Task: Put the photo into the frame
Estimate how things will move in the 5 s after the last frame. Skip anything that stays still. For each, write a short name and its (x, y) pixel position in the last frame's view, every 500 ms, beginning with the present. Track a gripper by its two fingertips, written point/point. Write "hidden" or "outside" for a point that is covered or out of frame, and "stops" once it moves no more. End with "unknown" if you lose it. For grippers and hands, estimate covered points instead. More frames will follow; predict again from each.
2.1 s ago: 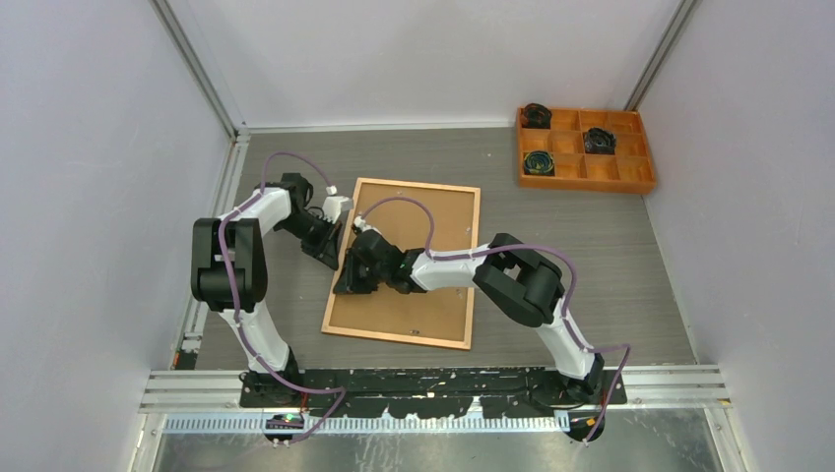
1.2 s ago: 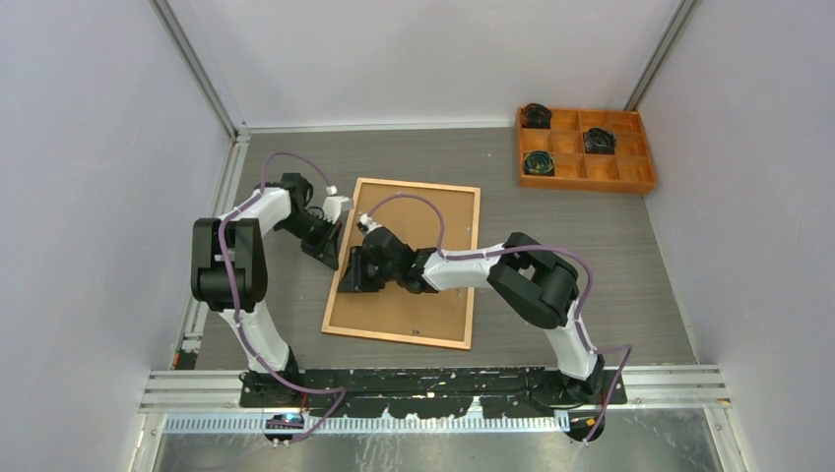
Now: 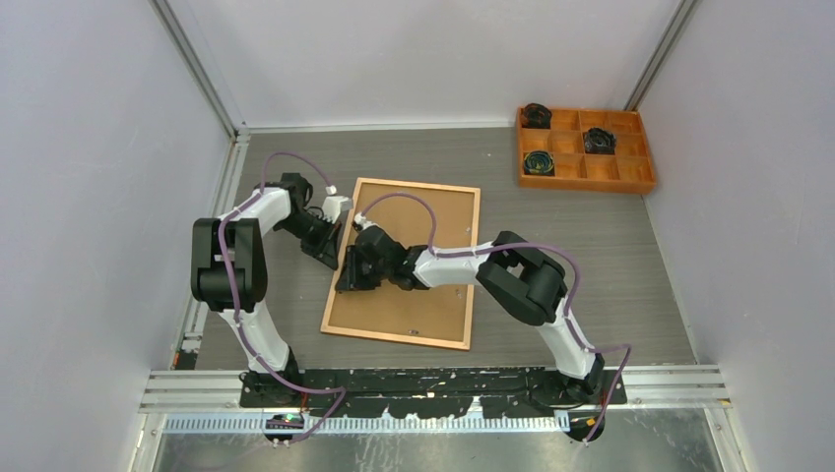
robot's right gripper: (337, 288)/(343, 288) (336, 289)/(342, 288) (335, 289)/(342, 289) (337, 294)/(343, 294) (333, 292)/(339, 292) (333, 290)/(339, 290) (333, 288)/(339, 288) (346, 275)/(362, 275) (366, 228)/(380, 232) (358, 219)/(371, 223) (352, 212)/(364, 217)

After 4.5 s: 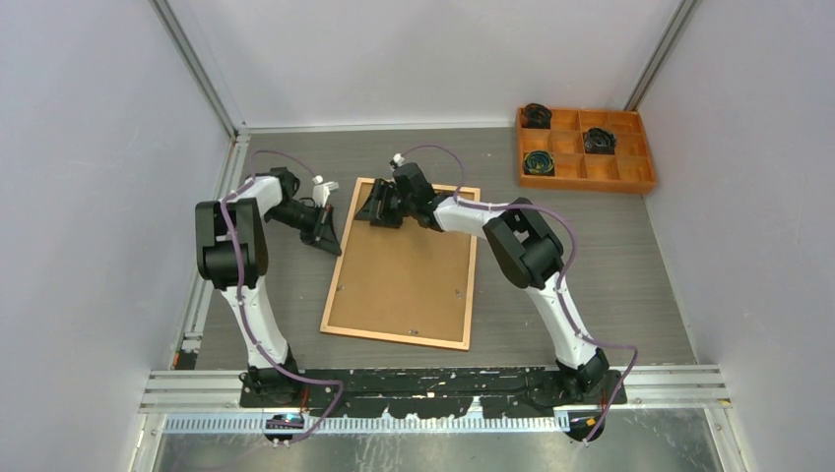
wooden picture frame with brown backing: (407, 261) (407, 261) (407, 261) (406, 261) (405, 262) (404, 262) (404, 262) (404, 261) (401, 256) (395, 249) (391, 252)
robot's left gripper: (341, 252)/(342, 252) (342, 252)/(343, 252) (343, 253)/(344, 253) (343, 253)/(344, 253) (343, 253)/(343, 254) (330, 250)/(331, 250) (323, 283)/(324, 283) (322, 282)/(323, 282) (331, 289)/(332, 289) (346, 310)/(347, 310) (302, 234)/(315, 247)
robot's right gripper: (357, 218)/(371, 222) (352, 212)/(364, 216) (349, 210)/(360, 215) (347, 210)/(357, 215) (345, 209)/(355, 214) (348, 202)/(369, 211) (450, 174)/(479, 190) (459, 211)/(485, 230) (439, 185)/(462, 206) (396, 169)/(420, 186) (432, 173)/(461, 190)

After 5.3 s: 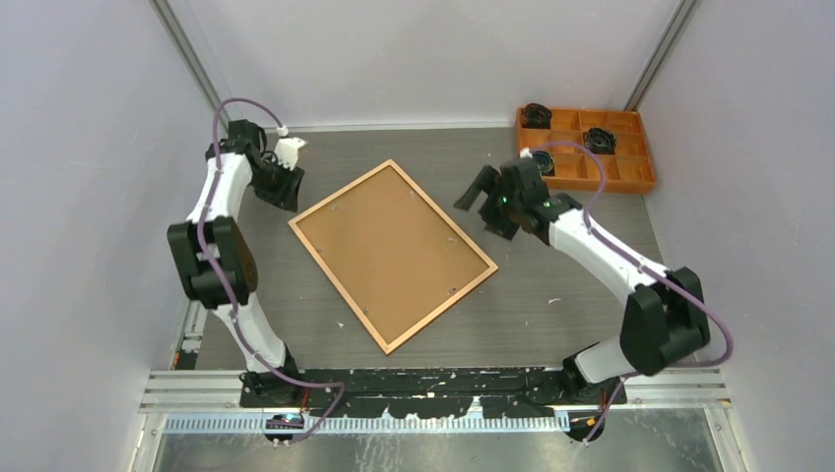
wooden picture frame with brown backing: (391, 252) (392, 255) (399, 261) (409, 266) stops
robot's left gripper: (285, 202)/(298, 209) (292, 208)/(300, 210) (298, 245)/(304, 249) (303, 261)/(309, 263) (313, 265)/(317, 266) stops
robot's right gripper: (456, 206)/(485, 226) (457, 261)/(483, 284) (463, 256)/(491, 278) (457, 212)/(487, 231) (349, 248)/(377, 254) (323, 250)/(347, 257) (320, 254)/(336, 260) (317, 256)/(333, 262) (316, 256)/(332, 262) (314, 254)/(330, 260) (360, 230)/(384, 244)

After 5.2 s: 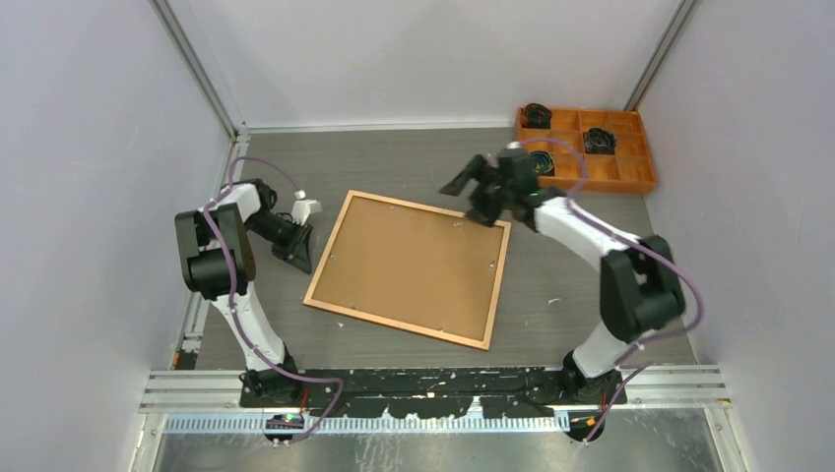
wooden picture frame with brown backing: (412, 267) (407, 262) (400, 255) (396, 252) (397, 253) (403, 256) (415, 260) (424, 262) stops
robot's left gripper: (309, 270)/(311, 271) (316, 284)/(319, 286) (313, 301)/(315, 303) (346, 318)/(351, 330) (307, 232)/(318, 243) (296, 240)/(305, 243) (320, 272)/(328, 277) (330, 268)/(336, 271) stops
robot's right gripper: (441, 193)/(464, 215) (492, 229)/(517, 252) (454, 198)/(480, 218) (422, 170)/(449, 185) (464, 186)/(494, 204) (472, 255)/(497, 278) (466, 247)/(491, 270) (457, 214)/(485, 234) (372, 239)/(396, 250) (347, 242)/(369, 253) (342, 242)/(363, 254)

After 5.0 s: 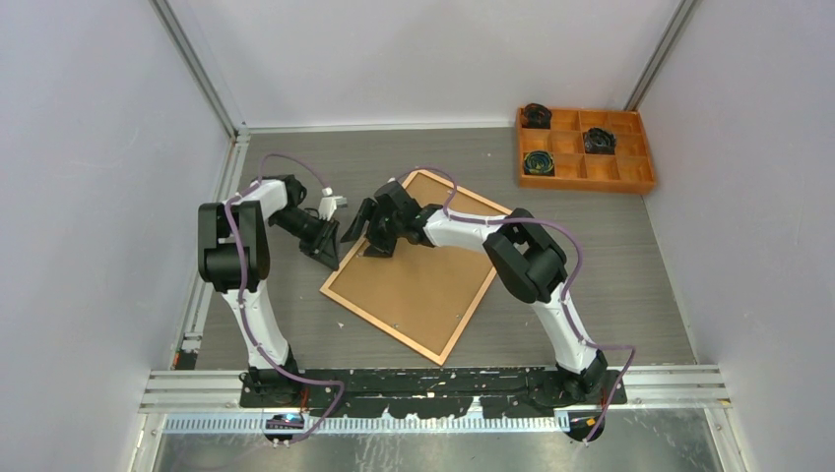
robot's left gripper: (337, 267)/(339, 267) (336, 267)/(339, 267) (337, 267)/(339, 268) (337, 267)/(339, 268) (337, 267)/(339, 268) (337, 267)/(339, 268) (334, 244)/(340, 246) (356, 238)/(360, 239) stops
robot's right gripper: (342, 242)/(363, 254) (342, 241)/(362, 254) (342, 246)/(362, 258) (339, 245)/(360, 256) (340, 243)/(360, 254) (340, 240)/(360, 251) (388, 206)/(409, 223) (396, 194)/(416, 209) (388, 190)/(406, 204) stops

